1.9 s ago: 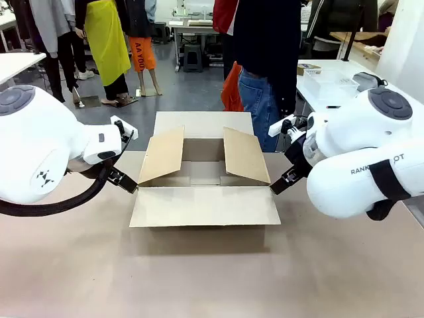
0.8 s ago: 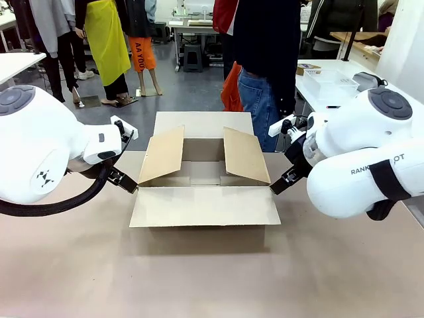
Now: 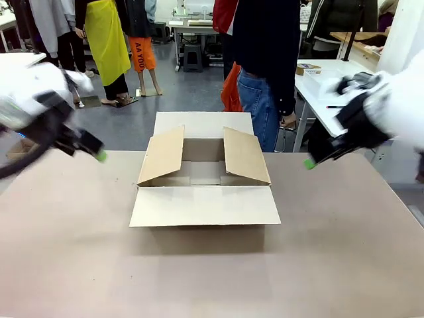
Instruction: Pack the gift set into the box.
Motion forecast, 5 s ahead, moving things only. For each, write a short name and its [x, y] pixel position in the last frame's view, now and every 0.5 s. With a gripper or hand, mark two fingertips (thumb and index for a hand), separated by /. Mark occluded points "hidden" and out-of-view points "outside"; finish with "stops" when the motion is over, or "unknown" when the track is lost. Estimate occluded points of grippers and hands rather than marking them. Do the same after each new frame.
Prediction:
black pen: [339, 107] [339, 107] [339, 107] [342, 76] hidden hidden hidden hidden hidden hidden hidden
hand on the left: [294, 126]/[289, 129] [291, 99]/[288, 103] [347, 105]/[350, 108] [350, 68]/[348, 76] outside outside outside [347, 64]/[351, 69] outside outside outside
robot's left gripper: [103, 162]/[75, 155] outside outside outside [110, 121]/[91, 132] [135, 138]/[112, 142] [145, 137]/[118, 139] [189, 140]/[159, 136] [192, 149]/[163, 141] [180, 152]/[150, 141] [166, 139]/[136, 127]
robot's right gripper: [330, 159]/[306, 166] outside outside outside [298, 161]/[274, 154] [265, 168]/[239, 167] [262, 169]/[236, 169] stops

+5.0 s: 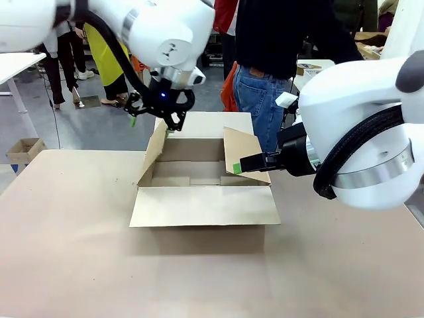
hand on the left: outside [348, 56]/[354, 60] [334, 66]/[337, 71] [329, 76]/[333, 79] outside outside outside outside outside outside outside
robot's left gripper: [166, 139]/[136, 127] [133, 133]/[100, 127] [116, 152]/[86, 160] stops
robot's right gripper: [262, 169]/[236, 169] [262, 169]/[236, 169] [262, 169]/[236, 168] [260, 171]/[233, 172] [273, 159]/[242, 165] [240, 139]/[209, 149] [236, 147]/[207, 157] [248, 148]/[220, 160] [249, 148]/[222, 158] [260, 139]/[234, 150] [291, 127]/[262, 137]

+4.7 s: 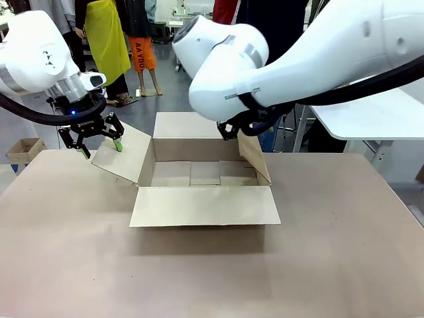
translucent plastic basket: hidden hidden hidden hidden hidden [265, 96] [234, 114] [203, 132] [201, 166] stops
gray CAMPUS pencil case: hidden hidden hidden hidden hidden hidden hidden [207, 127] [208, 160] stops
small white box: hidden hidden hidden hidden hidden hidden hidden [162, 127] [165, 164] [166, 168] [166, 168]
hand on the left: outside outside outside outside outside [240, 87]/[233, 101] [205, 100]/[193, 111] [171, 112]/[154, 121] [176, 150]/[148, 164] [179, 111]/[172, 122] outside
hand on the right: outside outside outside outside outside outside outside [241, 116]/[252, 131] [237, 153]/[252, 166] [229, 111]/[237, 126] outside
robot's right gripper: [271, 131]/[243, 142] [303, 130]/[273, 139] [308, 141]/[278, 147] [306, 138]/[276, 145] [306, 139]/[276, 145] [306, 139]/[276, 145] [306, 139]/[276, 145] [306, 139]/[276, 145] [306, 138]/[276, 145] [306, 138]/[276, 145] [317, 121]/[283, 125]

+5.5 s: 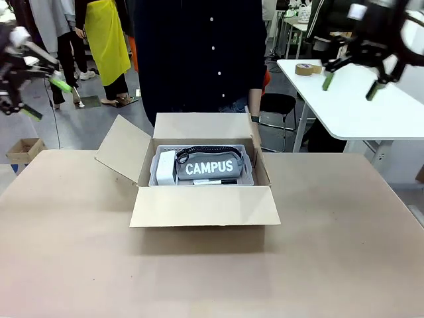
cardboard box: [198, 170] [198, 170] [199, 171] [205, 174] [205, 180] [205, 180] [205, 176] [207, 185] [210, 194] stops
hand on the left: outside outside [147, 131]/[139, 131] [161, 132]/[162, 146] [128, 137]/[148, 150] [132, 149]/[147, 166] [161, 166]/[155, 191] [174, 157]/[160, 176] [186, 148]/[164, 162] stops
hand on the right: [252, 140]/[257, 147] [252, 142]/[256, 149] [264, 136]/[266, 141] [248, 131]/[239, 145] [246, 139]/[259, 154] [246, 142]/[266, 158] [247, 142]/[266, 158] [244, 160]/[263, 176] [240, 177]/[261, 194] [239, 170]/[257, 188] [237, 146]/[251, 162]
robot's left gripper: [64, 91]/[39, 118] outside outside outside outside outside outside outside outside outside outside
robot's right gripper: [366, 102]/[327, 91] [404, 171]/[391, 139] [398, 179]/[389, 146] [401, 178]/[392, 145] [402, 178]/[392, 145] [402, 178]/[392, 145] [401, 178]/[392, 145] [401, 178]/[392, 145] [402, 178]/[392, 145] [402, 178]/[392, 145] [389, 173]/[378, 142]

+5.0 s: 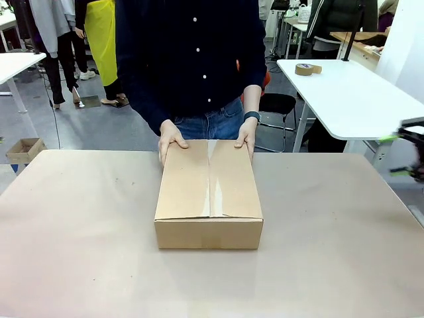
hand on the left: [187, 147]/[164, 164] [187, 147]/[164, 164] [187, 147]/[164, 164] [187, 147]/[164, 164] [187, 147]/[164, 164] [187, 147]/[164, 164] [187, 147]/[164, 164] [187, 147]/[164, 164] [187, 148]/[164, 164] [187, 146]/[167, 160] [190, 138]/[181, 142]
hand on the right: [237, 146]/[251, 162] [237, 146]/[252, 162] [237, 146]/[252, 162] [237, 146]/[252, 162] [237, 146]/[252, 162] [237, 146]/[252, 162] [237, 146]/[252, 162] [237, 146]/[252, 162] [237, 146]/[251, 162] [237, 145]/[249, 157] [241, 135]/[247, 139]
robot's left gripper: outside [58, 109]/[70, 137] [61, 109]/[73, 135] [93, 136]/[115, 129] [109, 175]/[129, 142] [107, 181]/[130, 150] [181, 174]/[183, 150] [188, 176]/[187, 153] [180, 181]/[182, 158] stops
robot's right gripper: [389, 173]/[378, 142] [279, 155]/[264, 142] [267, 165]/[254, 158] [239, 147]/[238, 163] [230, 128]/[235, 153] [230, 128]/[234, 153] [237, 154]/[239, 174] [235, 165]/[236, 182] [232, 161]/[234, 178] stops

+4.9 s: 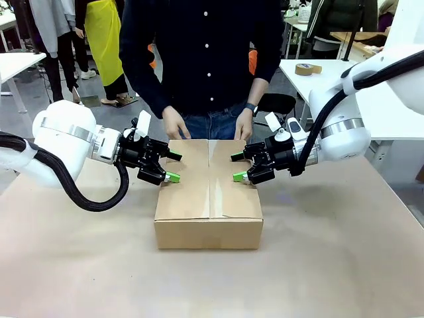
brown tape roll: [305, 70] [305, 70] [305, 70] [307, 71] [266, 82] [215, 95] [206, 104] [208, 112] [209, 119] stops
hand on the left: [190, 138]/[181, 142] outside [244, 135]/[237, 138] [273, 97]/[268, 103] [250, 85]/[247, 92] [212, 83]/[209, 89] [207, 129]/[204, 135] [211, 187]/[207, 193] [216, 232]/[210, 239] [228, 225]/[215, 240] [239, 218]/[220, 242]
hand on the right: [237, 140]/[242, 142] [261, 117]/[267, 123] [288, 77]/[300, 76] [306, 67]/[314, 66] [266, 72]/[269, 73] [212, 78]/[210, 82] [203, 90]/[198, 94] [206, 104]/[198, 108] [209, 115]/[198, 119] [208, 116]/[198, 116] [207, 116]/[198, 114]

